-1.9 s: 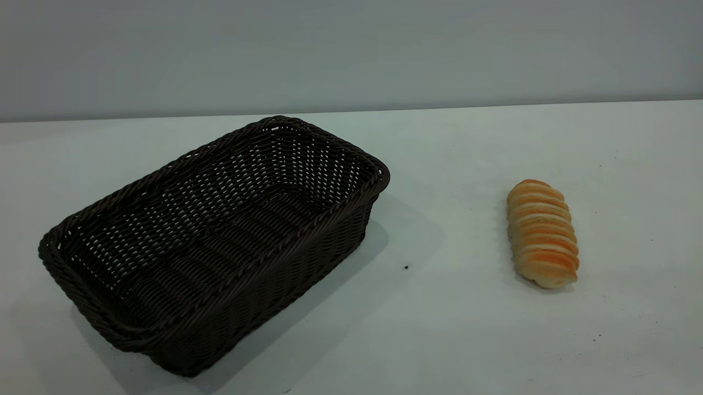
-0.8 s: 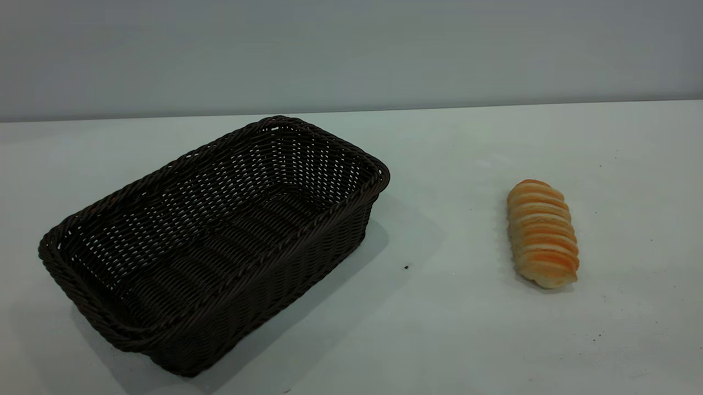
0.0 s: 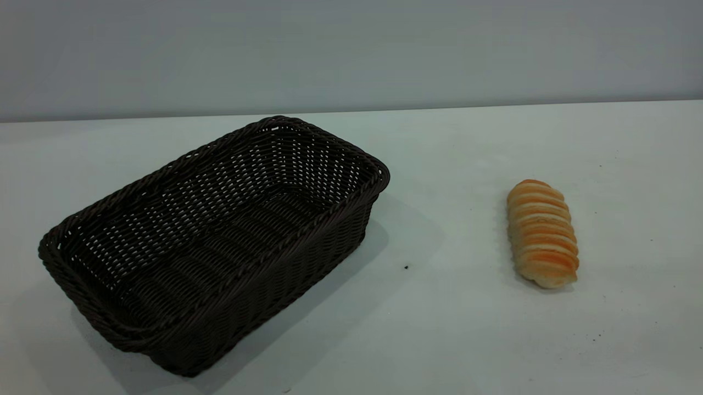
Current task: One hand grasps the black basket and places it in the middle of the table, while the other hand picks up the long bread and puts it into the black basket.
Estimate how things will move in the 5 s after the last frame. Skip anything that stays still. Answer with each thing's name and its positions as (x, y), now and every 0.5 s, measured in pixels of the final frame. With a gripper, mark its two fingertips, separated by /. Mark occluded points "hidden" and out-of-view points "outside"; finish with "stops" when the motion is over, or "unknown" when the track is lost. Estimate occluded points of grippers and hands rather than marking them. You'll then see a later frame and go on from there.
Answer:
black wicker basket: (216, 241) (216, 241) (216, 241) (216, 241) (216, 241) (218, 240) (231, 232) (259, 223) (287, 214) (292, 215) (293, 217)
robot's left gripper: outside outside outside (28, 285)/(85, 244) (49, 305)/(101, 264) (84, 326)/(116, 300) (109, 252)/(122, 244) (175, 179)/(187, 177) (190, 206)/(201, 203) (170, 191)/(210, 184) (113, 60)/(160, 53)

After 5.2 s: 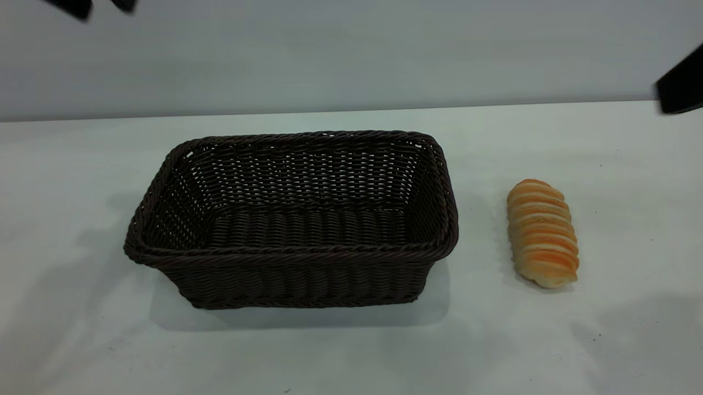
long ridged bread: (543, 234) (543, 234) (543, 235) (481, 201) (401, 158) (385, 169) (390, 198) (395, 227) stops
robot's left gripper: (85, 2)/outside outside outside outside outside outside outside outside outside outside outside
robot's right gripper: (676, 94)/outside (555, 200)/(593, 200) (540, 234)/(575, 232) (560, 231)/(564, 231) (433, 133)/(436, 133) (379, 172)/(402, 164) (635, 103)/(667, 96) outside outside outside outside

